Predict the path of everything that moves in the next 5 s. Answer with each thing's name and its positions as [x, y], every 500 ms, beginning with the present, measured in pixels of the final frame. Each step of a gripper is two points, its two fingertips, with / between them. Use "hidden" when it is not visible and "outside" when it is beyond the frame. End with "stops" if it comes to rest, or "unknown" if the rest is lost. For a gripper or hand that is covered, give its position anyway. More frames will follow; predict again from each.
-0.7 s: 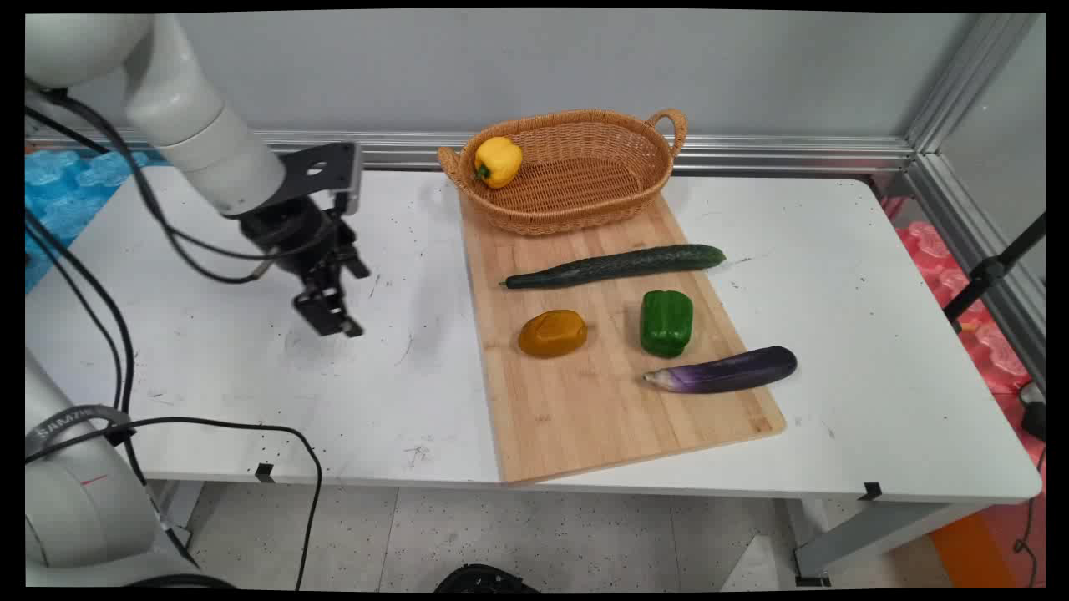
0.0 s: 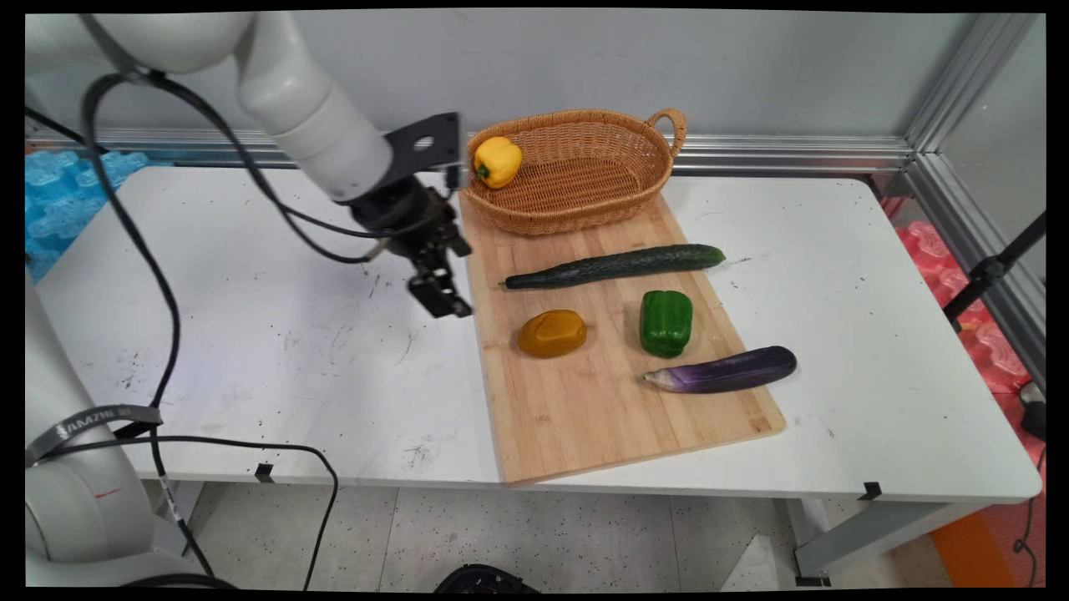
yellow-brown potato: [553, 334] [553, 334] [553, 334] [552, 333] [552, 325] [567, 297] [583, 244] [589, 168] [580, 136] stops
robot gripper: [466, 312]/[466, 252] [499, 328]/[497, 274] [532, 343]/[528, 295] [557, 354]/[552, 313] [554, 345]/[552, 312] [572, 316]/[569, 284] [589, 262]/[585, 232] [596, 185]/[591, 158] [586, 152]/[582, 127] stops

